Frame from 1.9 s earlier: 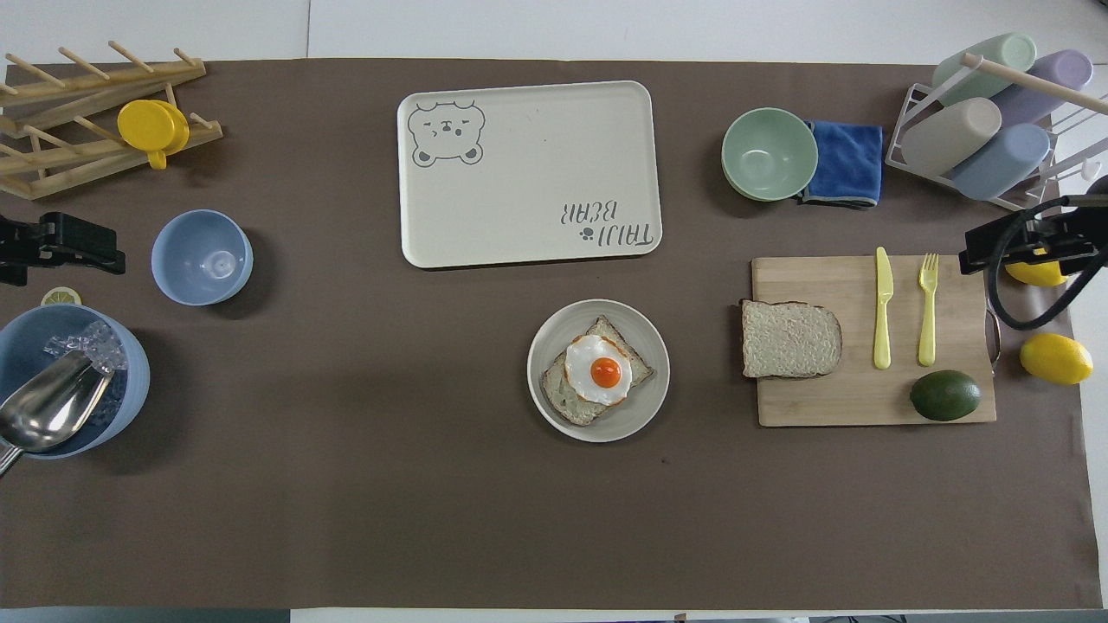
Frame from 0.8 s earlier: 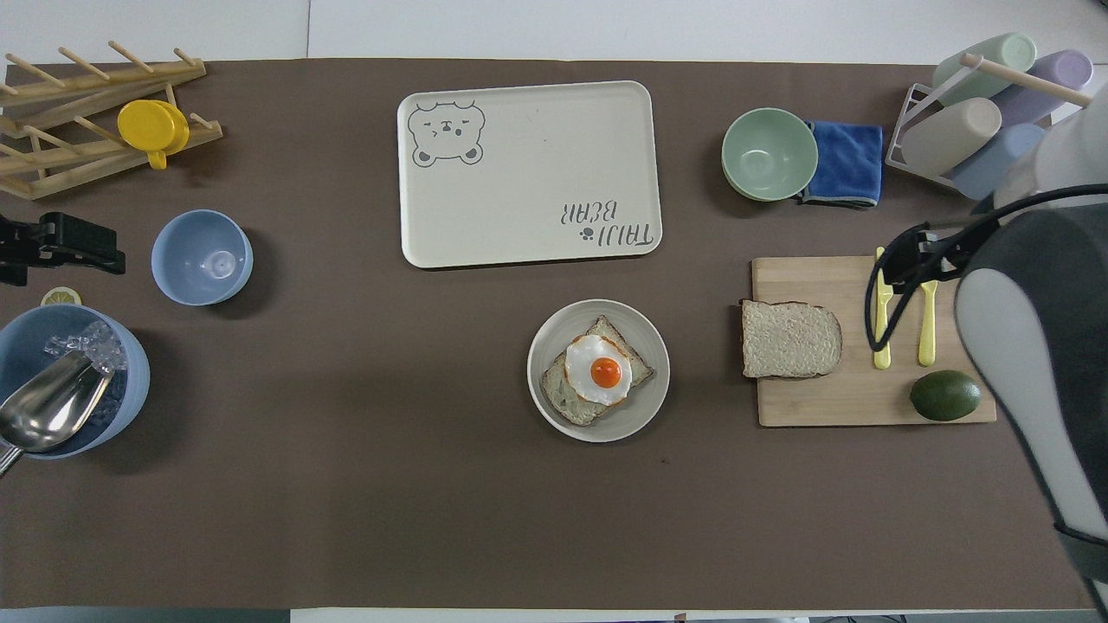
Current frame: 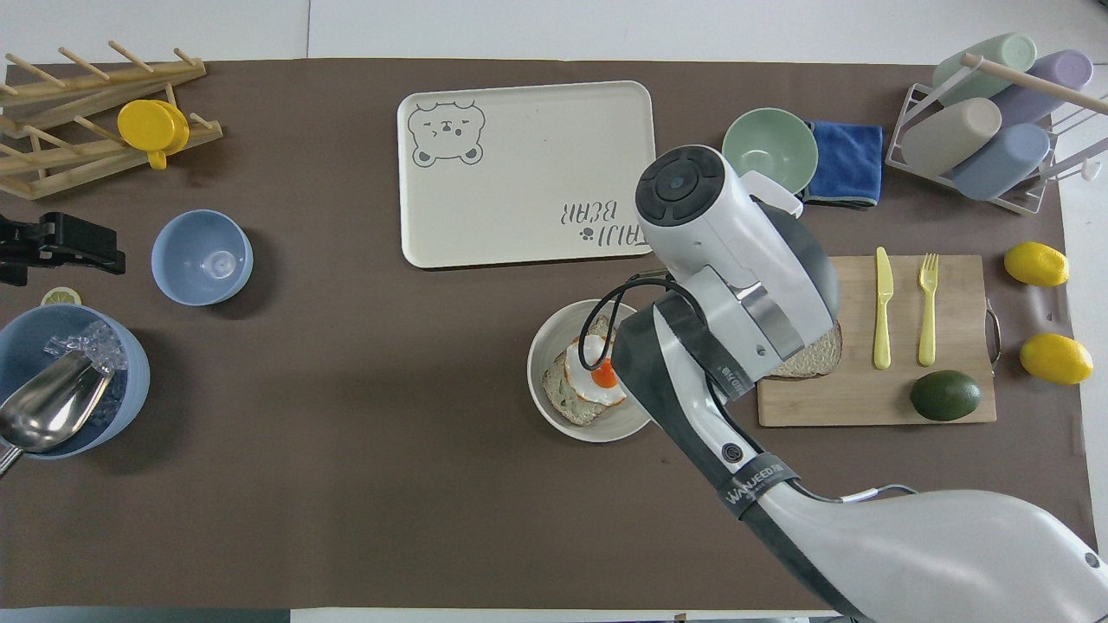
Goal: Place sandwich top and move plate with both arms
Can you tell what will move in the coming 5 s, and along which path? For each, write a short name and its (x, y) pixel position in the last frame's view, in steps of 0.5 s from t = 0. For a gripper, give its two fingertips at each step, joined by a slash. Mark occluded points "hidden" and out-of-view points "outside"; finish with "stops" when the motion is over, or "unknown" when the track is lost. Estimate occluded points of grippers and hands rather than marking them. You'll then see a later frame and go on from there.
robot's left gripper: (112, 261)/(20, 273) (112, 261)/(20, 273) (112, 261)/(20, 273) (112, 261)/(20, 273) (115, 261)/(22, 273) (116, 261)/(23, 273) (113, 261)/(20, 273) (100, 262)/(7, 276) (94, 262)/(1, 277) stops
robot's right gripper: (782, 294)/(710, 300) (777, 331)/(713, 338) (799, 344)/(736, 349) (792, 348)/(736, 353) (782, 348)/(761, 350) (776, 338)/(768, 339) (679, 342)/(672, 344) (634, 356)/(628, 357) (611, 361)/(605, 361) (606, 365)/(573, 365) (614, 354)/(547, 348)

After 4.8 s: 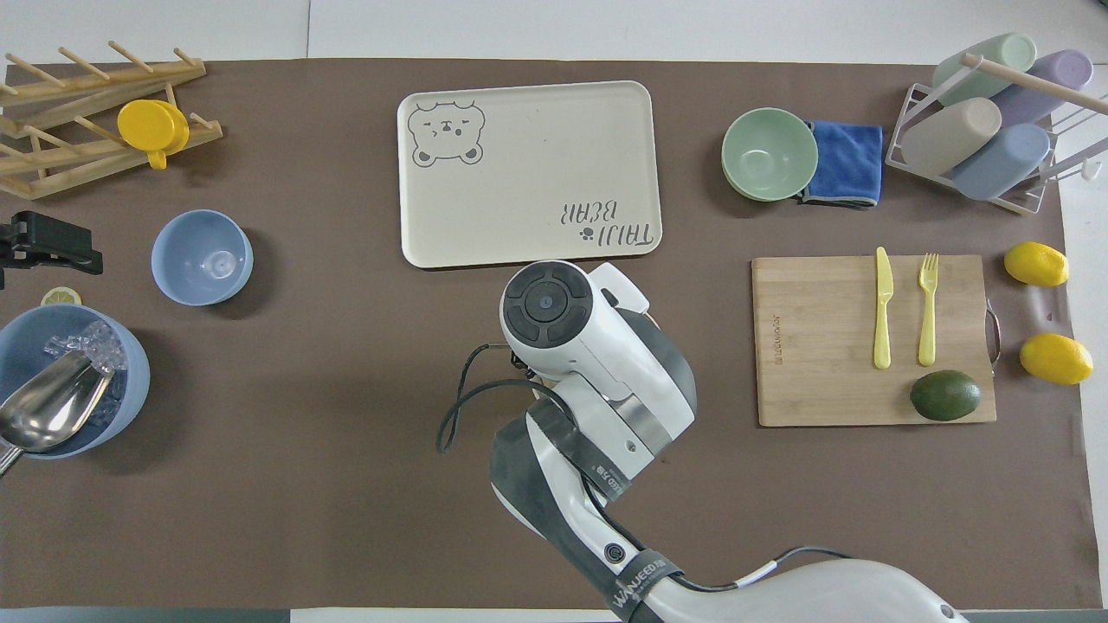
plain bread slice: hidden hidden (608, 350) (608, 350) (608, 350) (608, 350) (608, 350) (608, 350) (606, 348) (600, 333) (562, 248)
round white plate: (599, 365) (599, 365) (599, 365) (599, 365) (599, 365) (599, 365) (599, 365) (599, 365) (598, 364) (591, 350) (559, 272)
bread slice with fried egg: hidden hidden (596, 365) (596, 365) (596, 365) (596, 365) (596, 365) (596, 365) (594, 364) (588, 350) (552, 273)
robot's left gripper: (89, 262)/outside (123, 272)/(33, 284) (262, 287)/(187, 299) (422, 322)/(358, 329) (505, 334)/(447, 338) (533, 347)/(479, 352) (545, 358)/(500, 361) (541, 361)/(521, 363) (535, 363)/(532, 363) (526, 349)/(524, 349) (473, 263)/(471, 264)
robot's right gripper: (612, 363)/(552, 361) (657, 319)/(586, 309) (839, 274)/(757, 275) (960, 294)/(870, 296) (1010, 305)/(920, 304) (1022, 308)/(931, 308) (1037, 303)/(946, 303) (1062, 305)/(971, 306) (1056, 305)/(965, 308) (1074, 297)/(979, 294) (1086, 297)/(991, 292)

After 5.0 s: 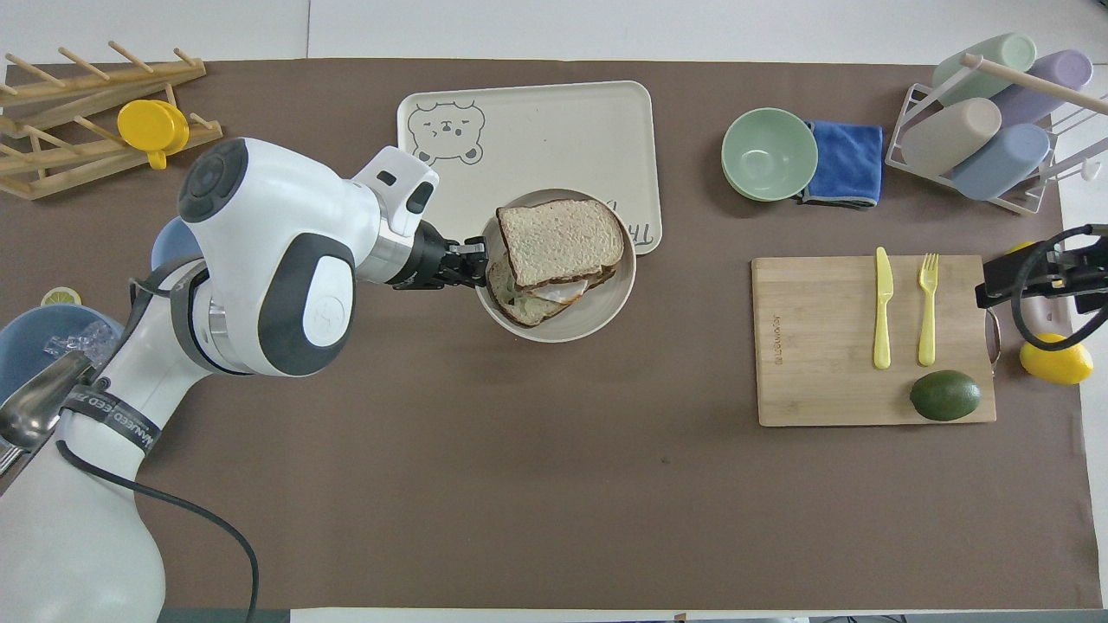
plain bread slice: (559, 241) (540, 159) (550, 160) stops
round white plate: (556, 265) (538, 184) (547, 185) stops
bread slice with fried egg: (549, 267) (533, 187) (542, 186) stops
robot's left gripper: (469, 257)/(466, 258) (467, 192)/(465, 193) (484, 195)/(482, 196) (484, 193)/(482, 194) (492, 185)/(465, 193) (468, 163)/(414, 181) (364, 150)/(302, 171) (218, 192)/(132, 208) (143, 289)/(49, 297) (153, 276)/(61, 281) (139, 274)/(44, 277)

